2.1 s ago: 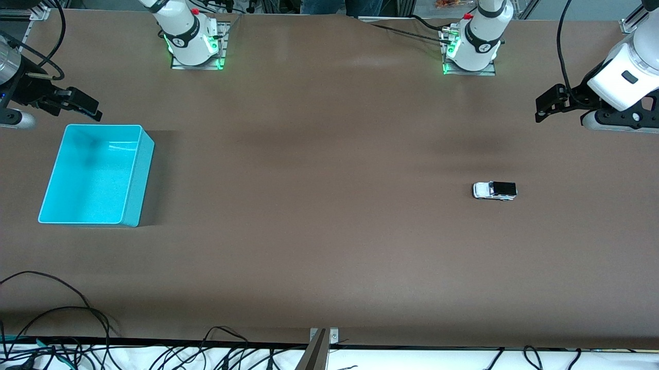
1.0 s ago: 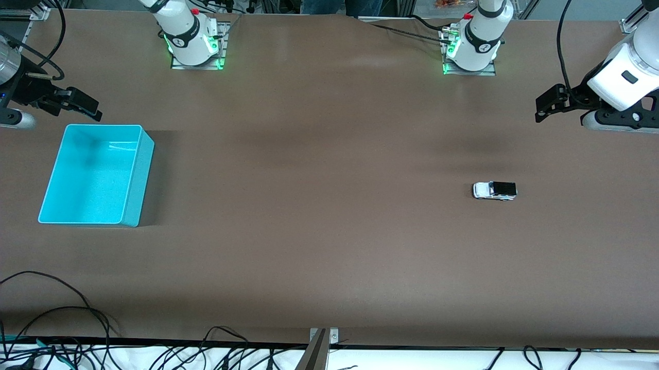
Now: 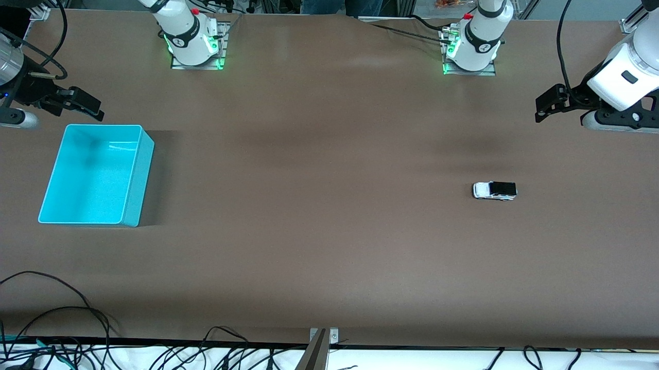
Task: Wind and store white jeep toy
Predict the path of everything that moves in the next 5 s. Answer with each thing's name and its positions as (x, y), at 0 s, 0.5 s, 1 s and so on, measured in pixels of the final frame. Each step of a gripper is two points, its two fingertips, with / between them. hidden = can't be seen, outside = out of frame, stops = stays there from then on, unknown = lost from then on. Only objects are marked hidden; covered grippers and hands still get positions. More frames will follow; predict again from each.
robot's left gripper: (538, 118)/(580, 121) (527, 131)/(566, 134) (532, 126)/(572, 130) (541, 124)/(579, 139) (535, 132)/(567, 155) (529, 154)/(550, 181) (510, 169)/(521, 196) (503, 180)/(507, 206) (500, 177)/(502, 203) (499, 183)/(500, 197) (500, 183)/(501, 197)

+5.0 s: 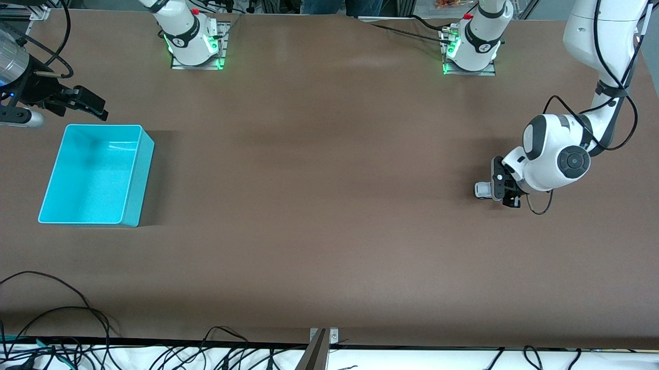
white toy jeep: (496, 190) (515, 188) (531, 186) (546, 185) (558, 184) (559, 183) (547, 182) (502, 180) (443, 177) (376, 174) (303, 172)
robot's left gripper: (500, 183)/(501, 197) (520, 182)/(520, 196) (536, 179)/(536, 193) (551, 178)/(552, 192) (564, 176)/(565, 190) (570, 176)/(571, 190) (580, 166)/(582, 192) (577, 158)/(586, 186) (554, 143)/(571, 169) (523, 129)/(551, 150) (495, 120)/(530, 134)

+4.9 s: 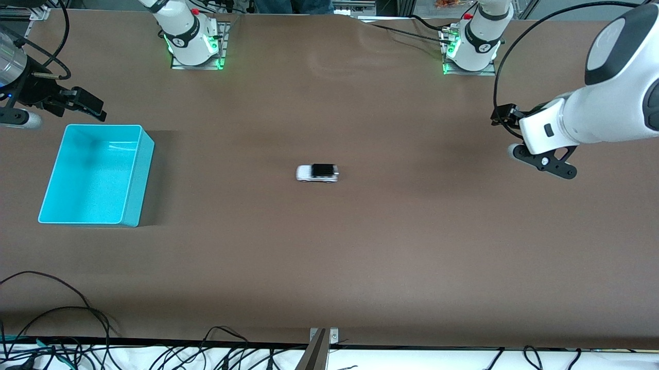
white toy jeep: (317, 173) (248, 172) (195, 171) (166, 171) stops
robot's left gripper: (496, 121)/(530, 135) (495, 123)/(531, 136) (500, 128)/(538, 139) (497, 143)/(536, 152) (498, 141)/(536, 148) stops
robot's right gripper: (65, 117)/(103, 121) (65, 117)/(104, 121) (78, 121)/(116, 123) (99, 131)/(137, 123) (110, 148)/(139, 126) (124, 161)/(143, 133) (138, 166)/(151, 137) (139, 166)/(151, 138) (150, 172)/(157, 145) (153, 184)/(160, 158) (160, 183)/(165, 158)

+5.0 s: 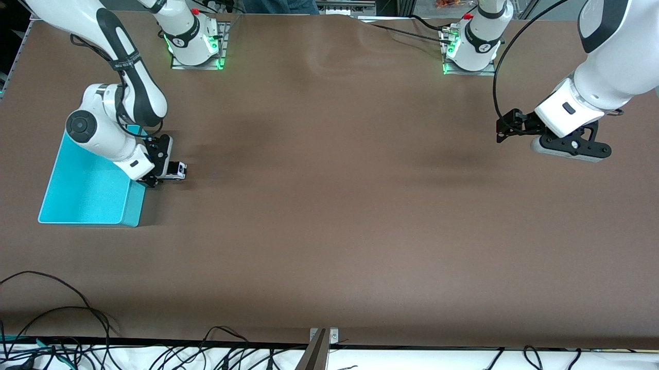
white toy jeep: (166, 171) (159, 171) (151, 171) (143, 172) (110, 163) (94, 157) (105, 156) (111, 155) stops
robot's left gripper: (500, 138)/(537, 145) (500, 138)/(537, 145) (501, 139)/(538, 146) (512, 143)/(550, 148) (515, 141)/(553, 146) (513, 141)/(551, 147) (518, 146)/(556, 151) (524, 133)/(564, 138) stops
robot's right gripper: (160, 183)/(165, 158) (168, 179)/(170, 165) (165, 183)/(167, 170) (139, 181)/(142, 166) (96, 173)/(98, 157) (93, 166)/(95, 151) (104, 162)/(106, 149) (111, 164)/(113, 151) (109, 168)/(111, 146) (93, 182)/(97, 153) (70, 174)/(85, 143)

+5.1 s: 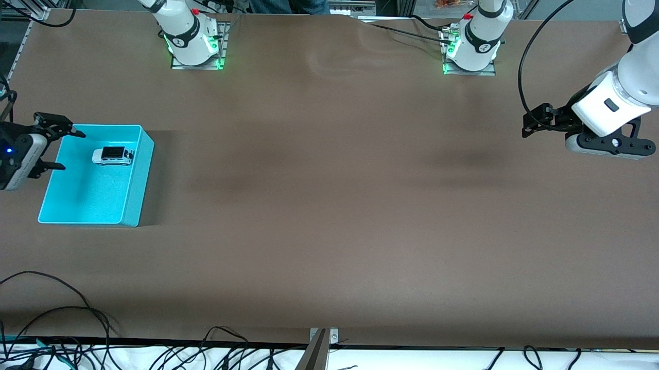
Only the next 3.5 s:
robot's right gripper: (66, 169)/(84, 139) (53, 166)/(81, 141) (65, 154)/(102, 141) (66, 129)/(105, 129) (58, 123)/(98, 126) stops

